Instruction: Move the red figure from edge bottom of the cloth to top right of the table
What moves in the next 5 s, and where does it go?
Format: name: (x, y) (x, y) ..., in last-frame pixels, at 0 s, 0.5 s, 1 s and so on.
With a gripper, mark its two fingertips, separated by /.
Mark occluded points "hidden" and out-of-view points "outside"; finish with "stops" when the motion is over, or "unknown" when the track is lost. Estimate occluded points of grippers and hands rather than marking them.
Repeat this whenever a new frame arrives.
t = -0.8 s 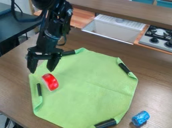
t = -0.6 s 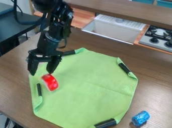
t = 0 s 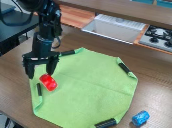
red and white toy sushi: (48, 83) (49, 83) (46, 84) (48, 86) (49, 89) (49, 90) (47, 92) (46, 93) (48, 93) (84, 90) (120, 87)
black robot gripper: (31, 79)/(50, 76) (34, 82)/(51, 78) (40, 81)/(49, 79) (44, 78)/(49, 77) (38, 82)/(50, 79) (30, 88)/(50, 82) (29, 95)/(52, 88) (35, 99)/(55, 93) (40, 100)/(55, 95) (78, 96)/(91, 92) (115, 92)/(127, 89)

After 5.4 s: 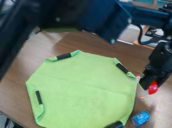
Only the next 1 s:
red and white toy sushi: (149, 84) (147, 87) (145, 90)
black robot gripper: (145, 89)/(155, 87) (134, 83)/(147, 79) (124, 76)/(140, 71)

